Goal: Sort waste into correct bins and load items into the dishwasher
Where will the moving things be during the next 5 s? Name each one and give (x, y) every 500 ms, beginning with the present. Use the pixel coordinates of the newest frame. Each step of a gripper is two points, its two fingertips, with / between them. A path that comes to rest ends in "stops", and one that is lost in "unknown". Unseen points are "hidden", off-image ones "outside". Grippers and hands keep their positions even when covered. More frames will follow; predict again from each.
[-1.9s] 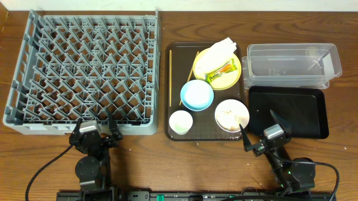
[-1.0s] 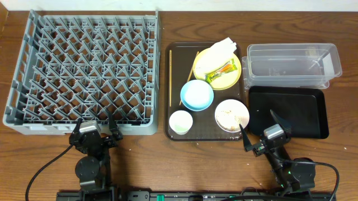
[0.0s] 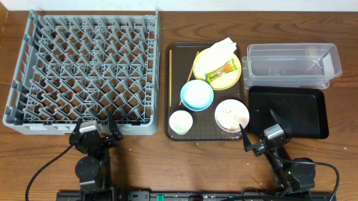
robot's left gripper: (82, 119)/(109, 113) (81, 119)/(109, 112) (79, 108)/(110, 106) (74, 94)/(108, 94) (76, 95)/(110, 96) (85, 104)/(116, 104) (94, 120)/(123, 119) (98, 127)/(125, 126) (99, 132)/(126, 131) stops
robot's right gripper: (240, 124)/(269, 111) (242, 121)/(273, 107) (246, 118)/(279, 105) (248, 102)/(281, 87) (235, 64)/(264, 48) (216, 33)/(241, 20) (204, 41)/(231, 46) (206, 48)/(231, 57) stops

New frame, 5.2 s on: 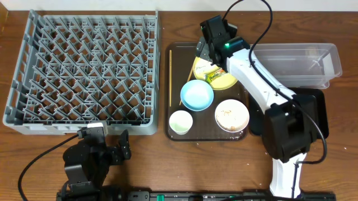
white paper napkin: (216, 55) (216, 55) (216, 56) (218, 53) (232, 31) (278, 45) (280, 50) (277, 61) (276, 64) (276, 70) (276, 70)
green and orange snack wrapper: (221, 71) (221, 71) (219, 71) (221, 67) (238, 45) (279, 55) (280, 60) (277, 69) (277, 78) (276, 106) (276, 106)
robot's right gripper: (203, 49)/(227, 58) (201, 54)/(224, 63) (204, 63)/(221, 70) (213, 68)/(213, 68) (235, 33)/(235, 33) (287, 44)/(287, 44) (289, 53)/(289, 53) (285, 63)/(285, 63) (281, 60)/(289, 75) (275, 42)/(295, 62) (275, 67)/(299, 83)

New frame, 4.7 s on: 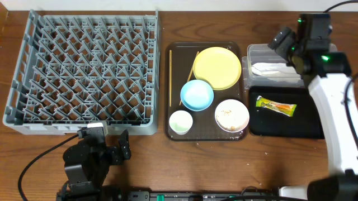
green and orange snack wrapper: (276, 106) (276, 106) (276, 106) (276, 105) (275, 109) (271, 109) (285, 83) (285, 69) hidden hidden (282, 67)
robot's right gripper: (278, 39)/(303, 57) (271, 84)/(296, 98) (271, 92)/(288, 105) (279, 104)/(288, 117) (282, 112)/(282, 113) (280, 104)/(280, 104) (307, 75)/(307, 75) (292, 55)/(303, 71) (269, 60)/(288, 71) (217, 101)/(235, 100) (213, 114)/(221, 112)

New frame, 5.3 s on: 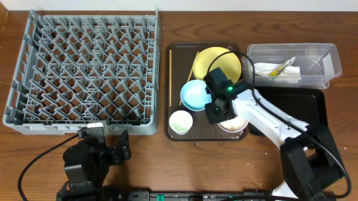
pinkish white bowl: (232, 116) (232, 116) (232, 116) (232, 117) (244, 110) (274, 109) (282, 107) (290, 103) (295, 104) (296, 106) (300, 102)
rice and food scraps: (232, 117) (232, 117) (232, 118) (232, 119) (244, 112) (273, 111) (281, 115) (289, 120) (292, 121) stops
robot's right gripper: (213, 117)/(221, 115) (213, 121)/(216, 120) (214, 121)/(216, 120) (217, 124)/(217, 124) (227, 111)/(227, 111) (256, 105)/(256, 105) (271, 104)/(271, 104) (290, 95)/(290, 95) (299, 99)/(299, 99) (300, 98)/(300, 98) (302, 96)/(302, 96)

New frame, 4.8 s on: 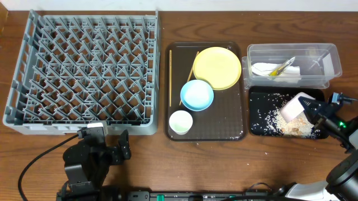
pinkish white bowl: (296, 107) (305, 94) (297, 84) (257, 100) (233, 113) (233, 118) stops
white cup: (181, 122) (181, 122) (181, 122) (181, 122) (181, 122) (181, 122) (181, 122) (181, 122) (183, 126) (189, 113) (198, 86)
robot's right gripper: (300, 98)/(300, 98) (307, 88)/(307, 88) (299, 81)/(299, 81) (226, 85)/(226, 85) (219, 112)/(219, 112) (217, 122)/(217, 122) (207, 112)/(215, 111) (188, 117)/(197, 115) (191, 126)/(191, 126) (200, 100)/(200, 100) (208, 86)/(208, 86)

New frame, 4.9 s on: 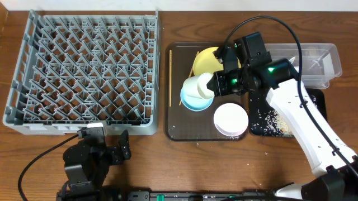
white cup: (199, 87) (197, 82) (196, 77) (205, 64) (189, 69) (169, 83) (158, 92) (155, 96) (154, 97) (154, 97) (152, 90)
robot's left gripper: (99, 132)/(126, 131) (98, 130)/(126, 128) (105, 92)/(130, 94) (144, 79)/(142, 66) (158, 95)/(154, 81) (159, 98)/(155, 85) (160, 101)/(156, 88) (160, 101)/(156, 88) (160, 101)/(156, 89) (160, 101)/(157, 92) (158, 95)/(156, 89)
robot's right gripper: (209, 86)/(209, 86) (207, 86)/(207, 86) (204, 77)/(204, 77) (220, 63)/(220, 63) (195, 66)/(195, 66) (167, 83)/(167, 83) (159, 92)/(159, 92) (159, 93)/(159, 93) (158, 95)/(158, 95) (157, 96)/(158, 95) (178, 77)/(183, 75)

